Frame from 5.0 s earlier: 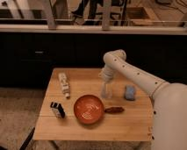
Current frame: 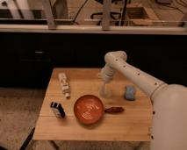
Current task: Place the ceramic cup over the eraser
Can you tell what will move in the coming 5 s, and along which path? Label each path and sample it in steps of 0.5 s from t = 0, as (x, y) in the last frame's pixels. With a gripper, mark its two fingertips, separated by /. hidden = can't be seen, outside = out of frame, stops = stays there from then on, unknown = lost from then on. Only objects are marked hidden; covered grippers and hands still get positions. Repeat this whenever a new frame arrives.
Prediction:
robot's right gripper: (103, 96)/(95, 81) (103, 96)/(95, 81) (104, 96)/(94, 82) (106, 96)/(95, 83) (106, 95)/(95, 83) (108, 94)/(96, 82) (107, 92)/(98, 83) (102, 89)/(101, 87) (103, 88)/(101, 86) (106, 90)/(99, 84) (105, 87)/(101, 83)

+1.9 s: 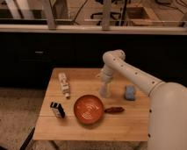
white ceramic cup: (105, 90) (105, 90) (105, 89) (106, 88) (106, 88) (106, 87) (106, 87) (103, 87) (100, 88) (96, 89) (93, 90)
robot's right gripper: (106, 95)/(95, 83) (107, 94)/(96, 82) (108, 93)/(97, 83) (103, 90)/(100, 86) (102, 88)/(101, 87) (105, 90)/(100, 85) (107, 89)/(100, 83) (103, 83)/(102, 82) (101, 84)/(95, 79) (98, 82)/(95, 80) (93, 82)/(91, 81)

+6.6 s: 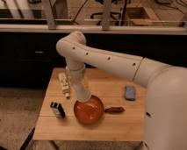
white ceramic cup: (82, 92) (77, 96) (77, 97) (79, 93) (76, 92) (73, 91) (70, 91) (63, 94) (60, 96) stops
robot's right gripper: (78, 91)/(76, 91) (73, 96)/(71, 96) (72, 96)/(70, 96) (76, 92)/(74, 92) (76, 91)/(74, 90) (76, 89)/(74, 88) (74, 89)/(72, 88) (67, 92)/(65, 90) (62, 95)/(60, 94) (60, 96)/(58, 95) (60, 97)/(58, 96)

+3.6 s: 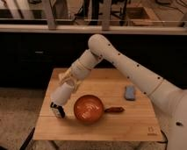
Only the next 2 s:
white ceramic cup: (62, 95) (59, 96) (59, 96) (59, 97) (59, 99)
robot's right gripper: (66, 92)/(64, 91) (62, 95)/(59, 94) (60, 96)/(58, 95) (60, 97)/(58, 97) (61, 98)/(58, 98)

